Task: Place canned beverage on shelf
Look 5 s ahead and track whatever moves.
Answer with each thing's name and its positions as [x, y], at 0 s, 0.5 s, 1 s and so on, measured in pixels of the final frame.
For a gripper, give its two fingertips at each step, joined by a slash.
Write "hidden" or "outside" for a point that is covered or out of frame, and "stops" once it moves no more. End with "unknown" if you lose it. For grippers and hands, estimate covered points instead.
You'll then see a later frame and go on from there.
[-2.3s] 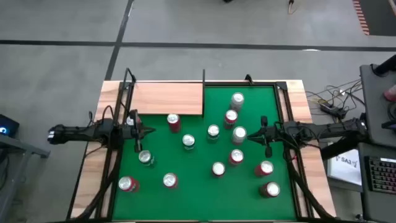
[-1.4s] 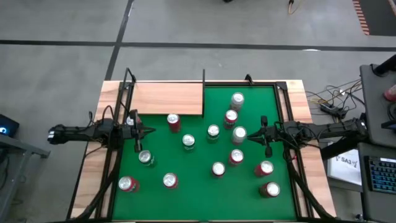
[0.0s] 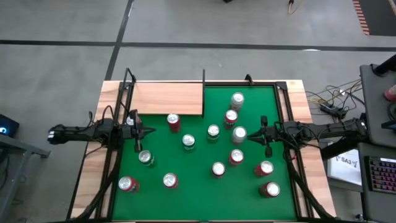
robot's left gripper: [156, 130]/[156, 130] [156, 130]/[156, 130] [141, 126]/[141, 126] [166, 122]/[166, 122] [167, 118]/[167, 118] [171, 117]/[171, 117] [167, 116]/[167, 116] [158, 116]/[158, 116] [156, 120]/[156, 120] [153, 122]/[153, 122] [152, 121]/[152, 121]
robot's right gripper: [246, 140]/[246, 140] [246, 140]/[246, 140] [248, 131]/[248, 130] [251, 113]/[252, 112] [254, 111]/[255, 110] [250, 107]/[251, 106] [232, 114]/[232, 114] [232, 118]/[232, 117] [244, 121]/[245, 120] [243, 121]/[244, 120] [238, 128]/[248, 122]

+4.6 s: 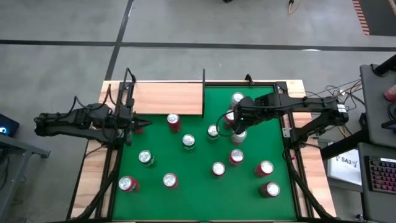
silver and pink beverage can: [238, 136] [238, 136] [238, 136] [238, 136] [239, 134] [234, 120] [211, 94] [174, 95] [166, 95] [172, 98] [178, 100]
robot's left gripper: [153, 122]/[153, 122] [152, 120]/[152, 120] [152, 119]/[152, 119] [152, 119]/[152, 119] [152, 119]/[152, 119] [152, 118]/[152, 118] [151, 117]/[151, 117] [150, 114]/[150, 114] [149, 114]/[149, 114] [143, 111]/[143, 111] [145, 115]/[145, 115]
robot's right gripper: [242, 122]/[245, 120] [236, 130]/[248, 123] [234, 137]/[246, 128] [235, 139]/[245, 130] [236, 137]/[244, 130] [238, 126]/[247, 118] [211, 96]/[220, 86] [178, 102]/[184, 90] [170, 98]/[176, 87] [176, 101]/[181, 91] [184, 100]/[189, 90]

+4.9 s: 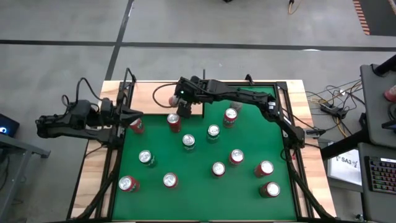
silver and pink beverage can: [177, 100] [184, 99] [184, 99] [185, 100] stops
robot's right gripper: [182, 102]/[186, 91] [187, 101]/[192, 91] [187, 101]/[192, 91] [188, 101]/[192, 92] [190, 104]/[194, 94] [187, 103]/[192, 93] [186, 102]/[191, 91] [184, 101]/[190, 89] [182, 94]/[189, 82] [180, 94]/[186, 82] [179, 96]/[185, 84]

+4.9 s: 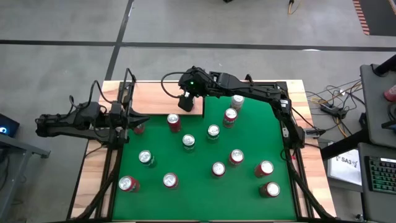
robot's right gripper: [179, 96]/[185, 84] [180, 96]/[185, 85] [182, 91]/[183, 90] [187, 93]/[187, 93] [192, 97]/[192, 97] [192, 101]/[192, 101] [190, 96]/[190, 96] [188, 92]/[188, 92] [183, 94]/[183, 94] stops

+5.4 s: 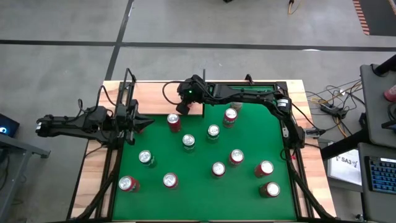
robot's right gripper: [179, 93]/[179, 93] [179, 93]/[179, 93] [178, 89]/[178, 89] [181, 90]/[181, 90] [180, 93]/[180, 93] [180, 92]/[180, 92] [183, 86]/[183, 86] [179, 93]/[179, 93] [177, 98]/[177, 98] [176, 94]/[176, 94] [183, 81]/[183, 81]

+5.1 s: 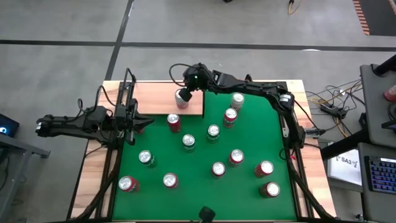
silver and pink beverage can: [182, 99] [181, 100] [180, 101] [178, 102] [178, 102] [174, 102] [172, 101] [171, 101] [169, 100] [167, 100] [165, 100]
robot's right gripper: [184, 81]/[184, 81] [186, 88]/[186, 88] [183, 94]/[183, 94] [182, 97]/[182, 97] [184, 99]/[184, 99] [177, 101]/[177, 101] [178, 101]/[178, 101] [175, 101]/[175, 101] [173, 97]/[173, 97] [172, 99]/[172, 99] [166, 103]/[166, 103]

